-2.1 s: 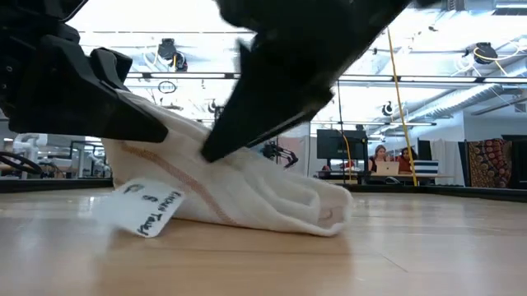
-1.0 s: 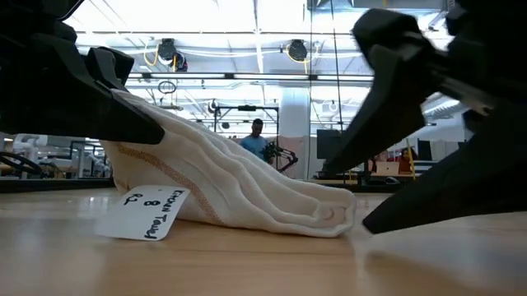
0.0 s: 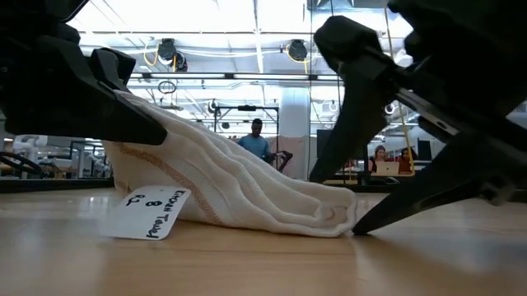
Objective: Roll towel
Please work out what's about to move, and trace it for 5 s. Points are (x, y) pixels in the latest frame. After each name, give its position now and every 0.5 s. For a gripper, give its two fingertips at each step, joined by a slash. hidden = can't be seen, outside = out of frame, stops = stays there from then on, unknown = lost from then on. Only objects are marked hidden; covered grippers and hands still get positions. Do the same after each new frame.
white kitchen towel with red stripes: (212, 179) (210, 180) (209, 180) (209, 178) (214, 160) (210, 127) (195, 149) (191, 203) (207, 193) (181, 212) (181, 208)
robot's left gripper: (166, 133)/(164, 134) (172, 127)/(170, 128) (167, 137)/(165, 138) (166, 138)/(164, 139) (133, 110)/(128, 110) (94, 158)/(89, 157) (23, 169)/(13, 166) outside outside (43, 213)/(37, 210) (78, 204)/(74, 201)
robot's right gripper: (347, 232)/(310, 188) (315, 227)/(280, 183) (309, 227)/(280, 191) (292, 223)/(277, 201) (299, 151)/(299, 151) (324, 145)/(324, 146) (335, 53)/(333, 55) (378, 72)/(375, 77) (352, 51)/(350, 56) (301, 161)/(298, 172) (328, 114)/(303, 147)

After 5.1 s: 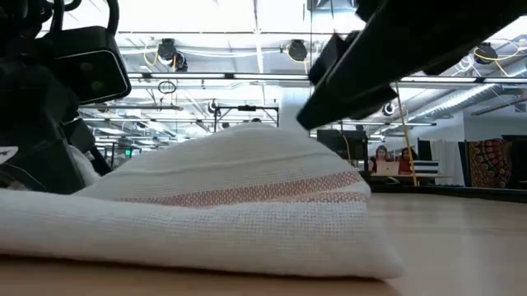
white kitchen towel with red stripes: (181, 207) (173, 215) (168, 219) (167, 217) (165, 216) (165, 215) (165, 215) (166, 214) (169, 212) (178, 208) (190, 201)
robot's left gripper: (79, 204)/(75, 200) (89, 202)/(82, 195) (96, 198)/(90, 191) (81, 136)/(51, 105) (76, 46)/outside (86, 88)/(13, 40) (20, 105)/outside (62, 164)/outside (50, 205)/outside (46, 217)/(28, 224) (51, 206)/(43, 209)
robot's right gripper: (330, 94)/(302, 124) (257, 62)/(251, 77) (242, 196)/(242, 195) (251, 211)/(251, 211) (250, 210)/(250, 210) (250, 210)/(250, 210) (250, 210)/(250, 210) (250, 211)/(250, 211) (244, 209)/(244, 209) (249, 186)/(249, 186) (400, 147)/(350, 134)

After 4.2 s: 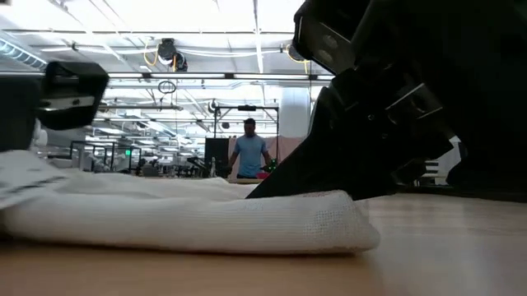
white kitchen towel with red stripes: (171, 211) (183, 205) (194, 199) (206, 192) (210, 176) (210, 167) (195, 178) (185, 138) (170, 166) (159, 183) (153, 183)
robot's left gripper: (37, 224)/(16, 233) (44, 214)/(33, 218) (68, 159)/(61, 160) (100, 174)/(95, 174) (115, 152)/(112, 151) (118, 137)/(113, 134) (93, 149)/(86, 146) outside (32, 219)/(20, 219) (10, 144)/outside (78, 44)/outside
robot's right gripper: (244, 209)/(244, 209) (283, 116)/(281, 118) (409, 138)/(342, 119) (419, 222)/(351, 169) (372, 201)/(334, 152) (327, 189)/(315, 162) (322, 218)/(320, 216) (332, 102)/(331, 103) (289, 187)/(289, 189) (284, 176)/(284, 178) (266, 174)/(266, 176)

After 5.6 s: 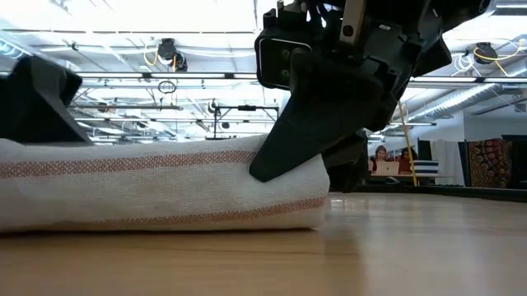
white kitchen towel with red stripes: (143, 184) (165, 174) (189, 169) (181, 196) (156, 207) (154, 201) (143, 199) (128, 199) (107, 207) (100, 206) (99, 206)
robot's left gripper: (97, 159)/outside (39, 161)/(32, 160) outside (5, 182)/outside outside outside outside outside (26, 207)/outside (62, 156)/outside (84, 64)/outside
robot's right gripper: (255, 175)/(255, 176) (281, 168)/(281, 170) (342, 104)/(340, 107) (317, 180)/(317, 182) (318, 180)/(310, 197) (327, 155)/(313, 169) (303, 154)/(300, 157) (196, 25)/(196, 26) (178, 198)/(178, 198) (178, 203)/(178, 203) (178, 202)/(178, 202)

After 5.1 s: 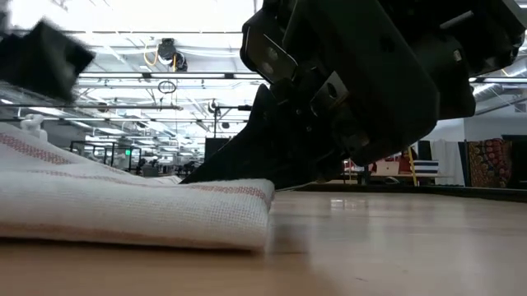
white kitchen towel with red stripes: (99, 206) (102, 206) (104, 206) (103, 206) (93, 206) (89, 206) (90, 206) (91, 206) (92, 206) (103, 202) (107, 198)
robot's left gripper: (71, 101)/outside outside (22, 189)/outside (30, 192)/outside (43, 172)/outside outside outside outside outside outside (6, 200)/outside
robot's right gripper: (178, 202)/(178, 202) (178, 203)/(178, 203) (186, 95)/(188, 101) (185, 132)/(196, 140) (181, 238)/(191, 235) (183, 242)/(192, 238) (182, 243)/(191, 240) (181, 245)/(189, 243) (181, 251)/(189, 248) (263, 158)/(252, 159) (245, 157)/(240, 127)

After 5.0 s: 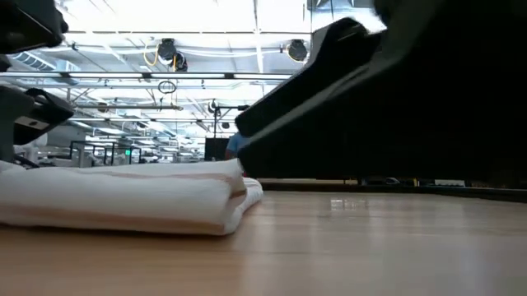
white kitchen towel with red stripes: (107, 198) (124, 188) (136, 186) (139, 163) (148, 141) (159, 128) (149, 151) (135, 183) (112, 190) (88, 190) (88, 191)
robot's left gripper: (6, 200)/outside (49, 183)/(42, 182) (68, 177)/(62, 174) (43, 146)/(34, 140) (49, 126)/(41, 121) outside outside outside outside outside outside
robot's right gripper: (245, 157)/(240, 127) (254, 206)/(241, 157) (242, 192)/(238, 157) (256, 183)/(255, 181) (277, 78)/(277, 80) (291, 41)/(290, 46) (306, 204)/(306, 208) (272, 179)/(272, 182) (221, 161)/(222, 170) (161, 79)/(168, 101) (164, 190)/(165, 190)

